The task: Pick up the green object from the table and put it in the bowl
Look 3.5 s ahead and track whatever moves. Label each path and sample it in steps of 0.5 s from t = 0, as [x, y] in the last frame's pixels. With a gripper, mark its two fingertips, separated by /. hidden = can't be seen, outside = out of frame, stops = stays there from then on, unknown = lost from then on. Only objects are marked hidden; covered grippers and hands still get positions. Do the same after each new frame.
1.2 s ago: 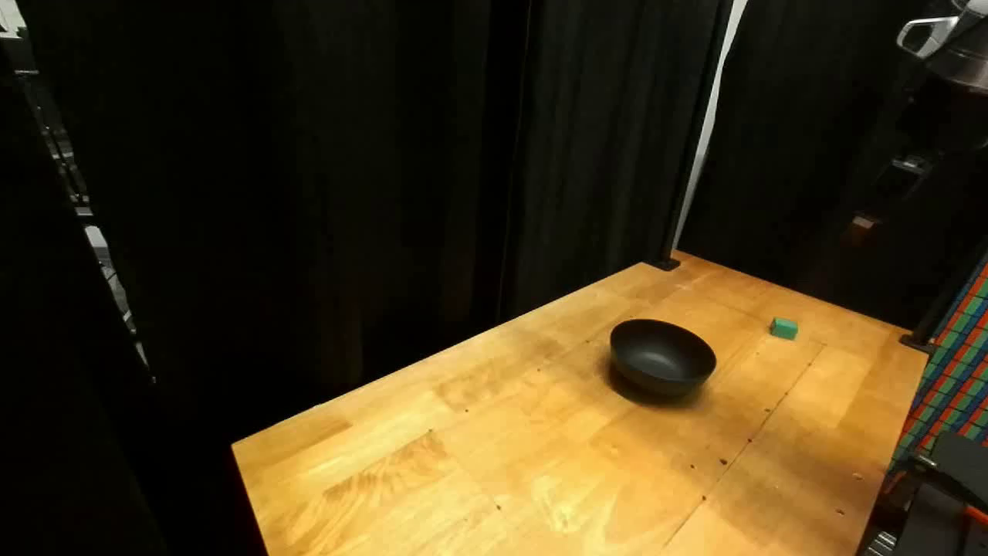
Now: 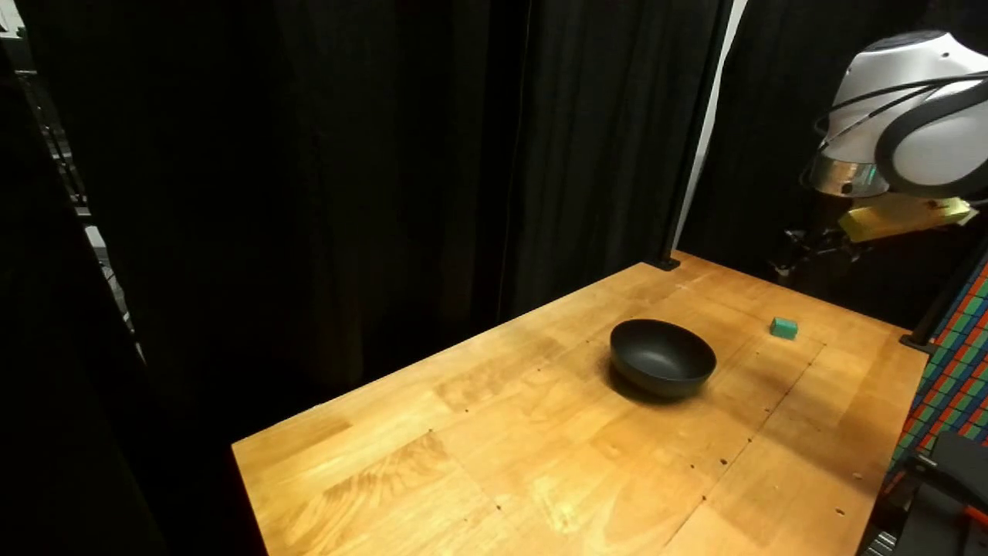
green block: [784, 329] [784, 329] [784, 329] [784, 329] [784, 329] [786, 332] [753, 327] [719, 322]
robot gripper: [776, 284]/[807, 272] [764, 296]/[804, 290] [752, 307]/[800, 309] [753, 317]/[804, 321] [763, 324]/[814, 327] [771, 329]/[803, 332] [738, 324]/[770, 329] [702, 319]/[736, 325]

